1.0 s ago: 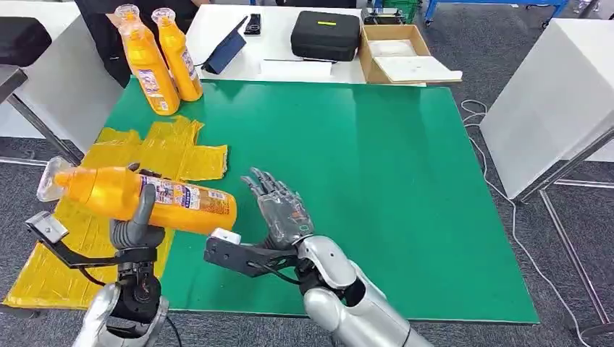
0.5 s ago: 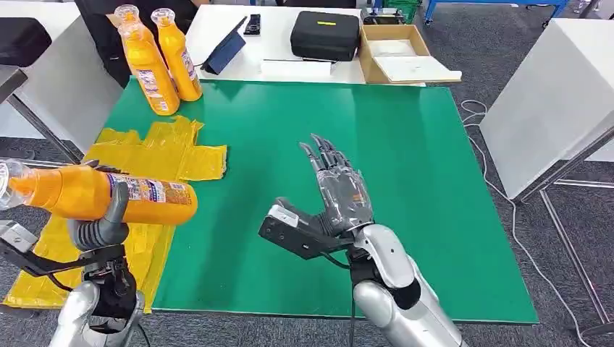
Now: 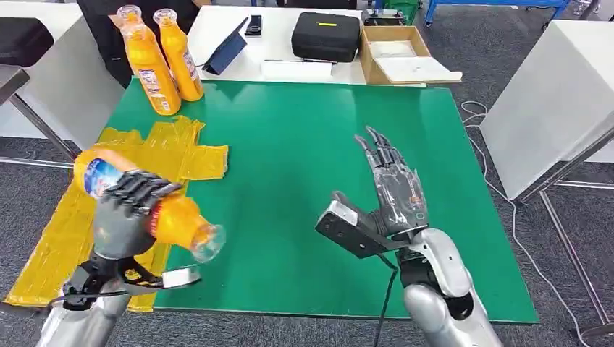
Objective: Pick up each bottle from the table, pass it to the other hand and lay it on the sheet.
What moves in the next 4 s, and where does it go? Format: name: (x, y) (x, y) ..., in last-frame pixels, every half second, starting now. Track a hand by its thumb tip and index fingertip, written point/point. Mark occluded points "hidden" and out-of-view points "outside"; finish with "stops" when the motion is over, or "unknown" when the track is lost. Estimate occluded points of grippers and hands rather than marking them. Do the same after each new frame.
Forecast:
orange juice bottle: (146, 202) (166, 193) (168, 198) (177, 198) (189, 180) (188, 182) (185, 168) (149, 114) (113, 60)
left robot hand: (159, 224)/(181, 187) (183, 217)/(202, 187) (187, 219)/(201, 192) (194, 216)/(205, 185) (208, 209)/(211, 164) (190, 171)/(189, 127) (113, 76)/(138, 46) (157, 103)/(185, 69) (201, 130)/(231, 93)
right robot hand: (336, 194)/(356, 136) (355, 199)/(374, 137) (370, 220)/(386, 155) (371, 225)/(386, 162) (366, 227)/(383, 163) (374, 201)/(391, 135) (402, 145)/(417, 77) (396, 131)/(405, 81) (390, 117)/(392, 84)
human hand: (127, 27)/(109, 15) (125, 26)/(106, 15) (124, 26)/(105, 15) (123, 26)/(104, 15) (122, 28)/(108, 21) (131, 59)/(136, 69) (165, 146)/(154, 170) (138, 108)/(140, 131) (111, 71)/(126, 92)

